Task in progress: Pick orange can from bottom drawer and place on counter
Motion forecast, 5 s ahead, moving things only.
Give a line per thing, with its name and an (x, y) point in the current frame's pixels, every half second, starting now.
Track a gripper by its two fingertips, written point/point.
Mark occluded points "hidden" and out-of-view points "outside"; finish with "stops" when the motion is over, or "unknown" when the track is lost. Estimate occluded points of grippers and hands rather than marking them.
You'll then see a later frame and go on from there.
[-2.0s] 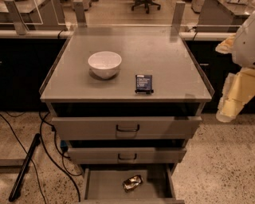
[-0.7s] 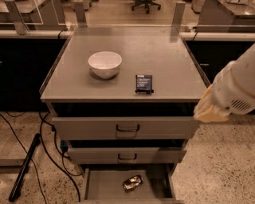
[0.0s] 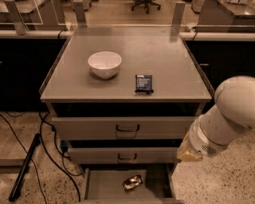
robot gripper: (178, 157)/(178, 154) (178, 159)/(178, 156) (178, 164)/(179, 161) (174, 174)/(175, 171) (171, 180)/(171, 177) (170, 180)/(170, 178) (169, 181)/(169, 178) (162, 181)/(162, 178) (159, 183)/(159, 180) (157, 183)/(157, 180) (155, 184)/(155, 181)

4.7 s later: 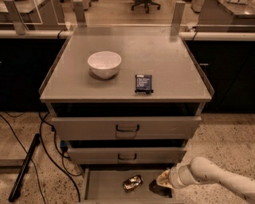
orange can: (133, 183) (133, 183) (133, 183) (133, 183) (133, 183) (133, 183) (133, 183) (133, 183) (133, 187) (133, 189) (133, 189)
grey drawer: (129, 184) (129, 184) (129, 184) (129, 184) (129, 184) (129, 184) (129, 184) (129, 185) (129, 187) (129, 190) (129, 190)
robot gripper: (157, 183)/(157, 180) (154, 185)/(154, 182) (150, 186)/(150, 184) (146, 187)/(146, 185) (141, 189)/(141, 186) (137, 188)/(137, 185) (135, 192)/(135, 180) (136, 198)/(134, 172) (138, 201)/(135, 167) stops

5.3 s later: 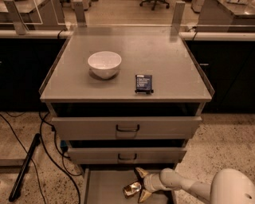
orange can: (133, 189) (133, 189) (133, 189) (133, 189) (134, 190) (138, 186) (142, 183) (141, 183) (141, 183) (143, 183) (146, 182)
robot gripper: (139, 202)/(136, 168) (140, 202)/(137, 170) (140, 200)/(138, 173) (139, 198)/(138, 177) (138, 195)/(137, 180) (143, 192)/(143, 177) (147, 190)/(148, 173) (147, 190)/(148, 173) (147, 190)/(147, 173) (149, 189)/(149, 171) (152, 188)/(152, 169)

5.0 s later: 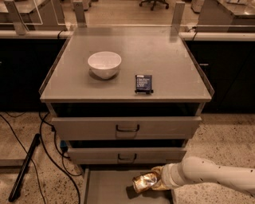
orange can: (146, 182) (147, 174) (148, 167) (148, 161) (149, 155) (149, 141) (150, 115) (151, 112) (149, 96) (147, 75) (141, 60)
robot gripper: (152, 188)/(152, 169) (152, 181)/(153, 163) (153, 175)/(155, 156) (154, 169)/(155, 149) (155, 163)/(156, 143) (156, 150)/(158, 128) (158, 126)/(161, 102) (158, 123)/(162, 98) (157, 108)/(162, 83) (155, 87)/(161, 62) (148, 71)/(155, 47)

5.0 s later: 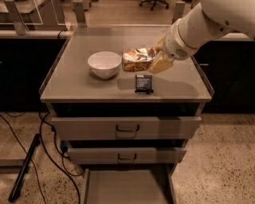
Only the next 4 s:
orange can: (141, 60) (140, 59) (141, 58) (145, 55) (148, 54) (150, 55) (150, 59) stops
robot gripper: (148, 71)/(155, 47) (148, 70)/(155, 47) (150, 69)/(156, 46) (152, 64)/(158, 44) (155, 63)/(161, 44) (157, 64)/(162, 47) (155, 69)/(162, 53) (153, 70)/(161, 54) (153, 70)/(161, 54)

